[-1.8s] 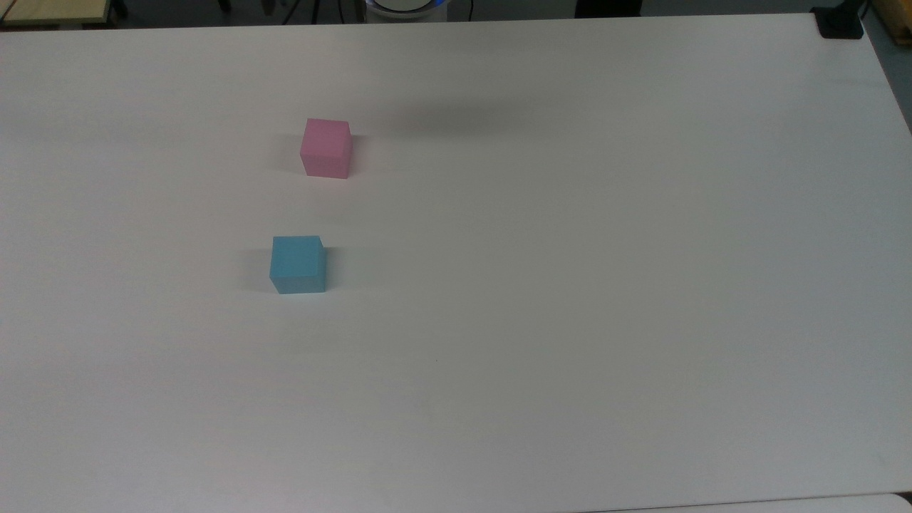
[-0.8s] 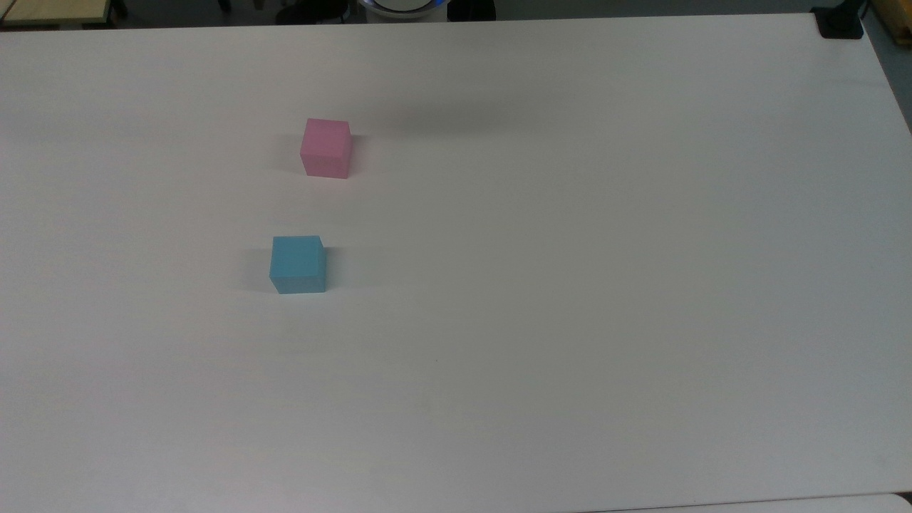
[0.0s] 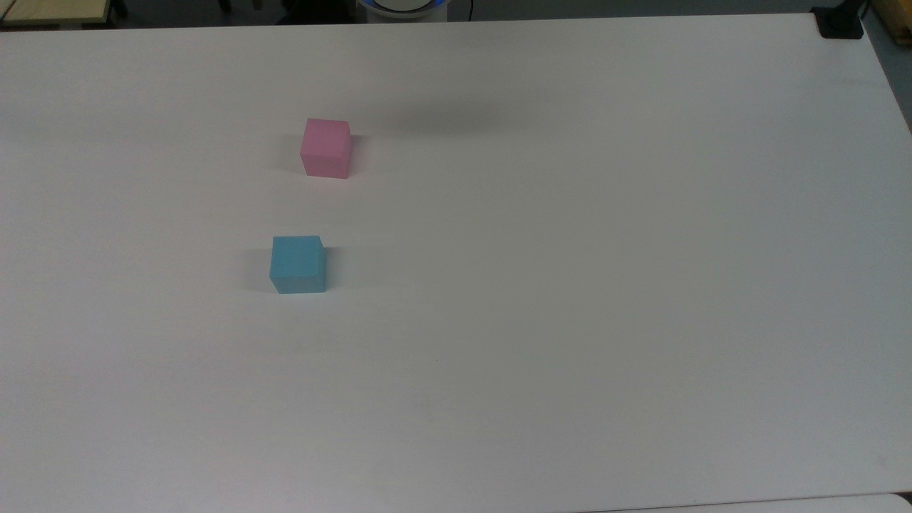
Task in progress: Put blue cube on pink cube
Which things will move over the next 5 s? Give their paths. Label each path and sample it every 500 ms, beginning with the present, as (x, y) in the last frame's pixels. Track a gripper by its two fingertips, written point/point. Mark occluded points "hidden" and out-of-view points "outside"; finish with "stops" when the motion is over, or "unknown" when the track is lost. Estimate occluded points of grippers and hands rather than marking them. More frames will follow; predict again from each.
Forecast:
black robot gripper: outside outside outside outside outside outside outside outside (240, 39)/(332, 44) (248, 98)/(336, 101) (247, 128)/(331, 132)

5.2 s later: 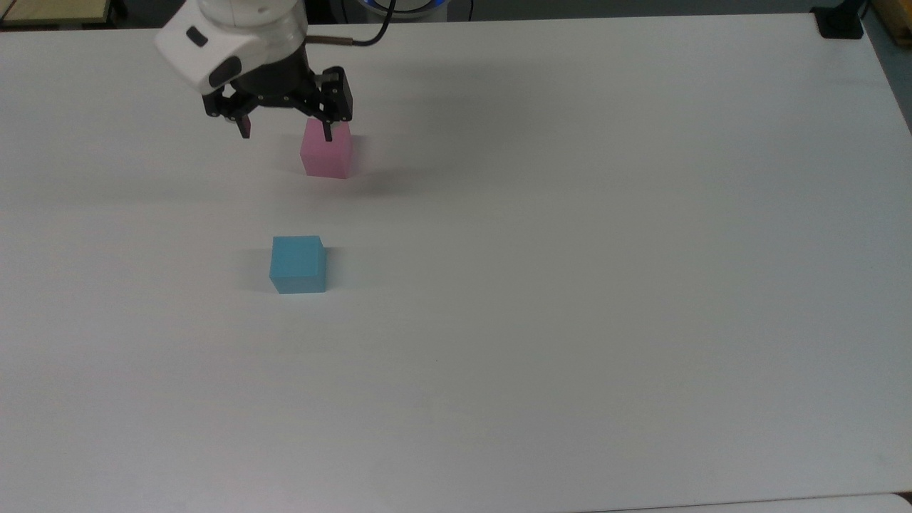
blue cube: (298, 265) (298, 265) (298, 265) (298, 265) (298, 265) (298, 265) (297, 270) (280, 200) (294, 91) (311, 67) (327, 107)
black robot gripper: (247, 137)/(329, 141) (253, 188)/(331, 189) (262, 224)/(335, 226) (267, 239)/(339, 242) (268, 245)/(339, 247) (268, 255)/(338, 258) (270, 263)/(326, 266) (252, 196)/(311, 202) (261, 87)/(325, 95) (279, 63)/(340, 70) (300, 103)/(354, 110)

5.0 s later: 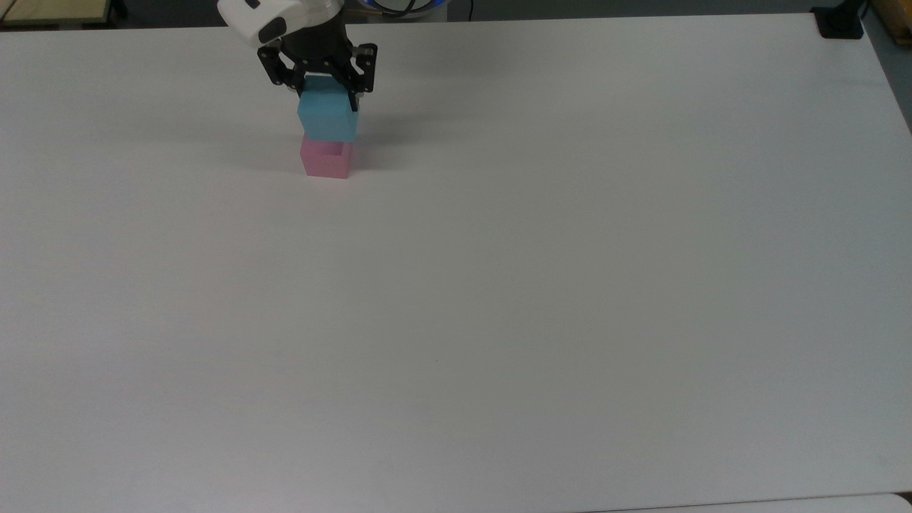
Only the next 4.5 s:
blue cube: (328, 108) (325, 117) (315, 127) stops
black robot gripper: (301, 104)/(355, 111) (299, 112)/(351, 119) (289, 121)/(340, 128) (288, 121)/(338, 127) (286, 119)/(339, 127) (275, 104)/(343, 112) outside outside (238, 30)/(331, 34) (246, 19)/(336, 24)

